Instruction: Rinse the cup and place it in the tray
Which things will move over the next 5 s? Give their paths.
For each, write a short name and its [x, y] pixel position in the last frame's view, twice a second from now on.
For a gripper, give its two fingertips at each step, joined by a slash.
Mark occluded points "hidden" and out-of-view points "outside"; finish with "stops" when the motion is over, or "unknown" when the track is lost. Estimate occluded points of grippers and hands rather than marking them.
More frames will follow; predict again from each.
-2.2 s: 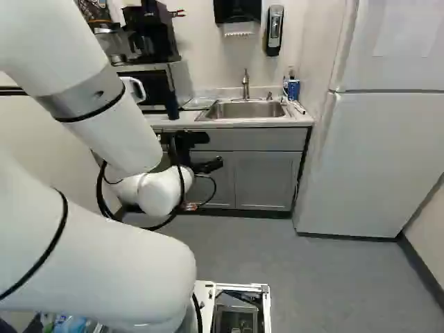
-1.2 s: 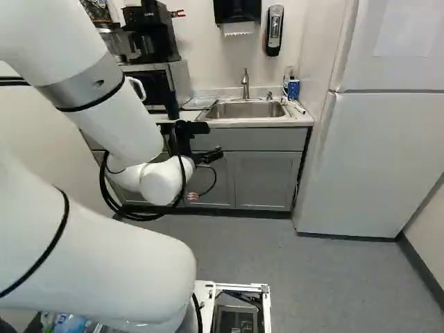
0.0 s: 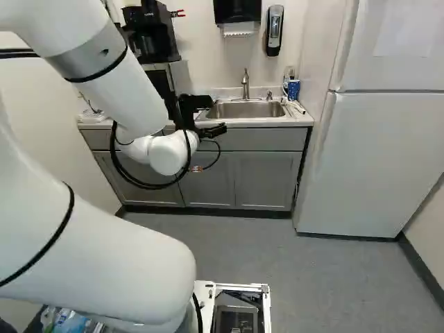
black robot gripper: [185, 128]/[225, 128] [188, 119]/[227, 119] [190, 112]/[229, 113] [191, 106]/[230, 107] [192, 100]/[231, 101] [192, 94]/[232, 94] [192, 87]/[232, 88] [192, 80]/[232, 81] [192, 74]/[232, 74] [192, 68]/[232, 68] [192, 68]/[232, 68]

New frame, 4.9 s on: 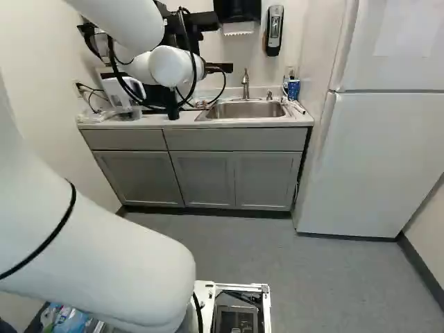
metal faucet lever: [246, 74] [243, 74] [238, 74] [233, 74] [239, 75] [251, 76] [265, 77] [268, 78] stops

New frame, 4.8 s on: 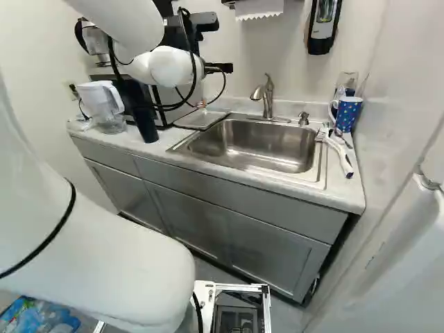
black robot gripper: [192, 68]/[232, 68] [192, 68]/[232, 68] [193, 68]/[232, 68] [197, 69]/[236, 68] [203, 75]/[241, 74] [210, 80]/[247, 78] [218, 81]/[254, 79] [227, 80]/[262, 78] [234, 79]/[268, 77] [236, 79]/[270, 77] [238, 77]/[272, 75]

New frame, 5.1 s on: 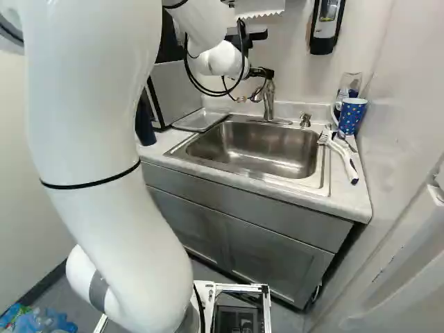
black robot gripper: [239, 76]/[273, 74] [240, 73]/[273, 71] [234, 74]/[269, 71] [223, 75]/[259, 73] [212, 76]/[249, 74] [204, 82]/[242, 80] [201, 93]/[239, 91] [199, 106]/[238, 104] [199, 120]/[238, 118] [205, 133]/[245, 131] [214, 133]/[254, 132]

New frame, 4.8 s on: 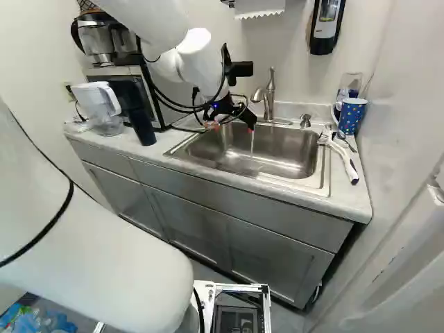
black robot gripper: [211, 133]/[250, 132] [219, 134]/[259, 133] [219, 134]/[259, 133] [209, 134]/[249, 133] [196, 134]/[235, 133] [184, 135]/[223, 132] [172, 135]/[211, 132] [160, 136]/[200, 132] [149, 137]/[188, 131] [138, 137]/[178, 130] [130, 137]/[169, 130]

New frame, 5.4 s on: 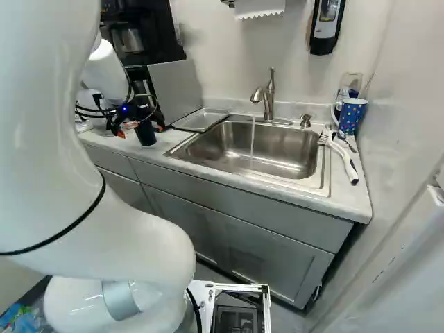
black robot gripper: [124, 137]/[162, 130] [122, 135]/[160, 128] [121, 133]/[159, 125] [122, 131]/[158, 123] [122, 129]/[158, 121] stops

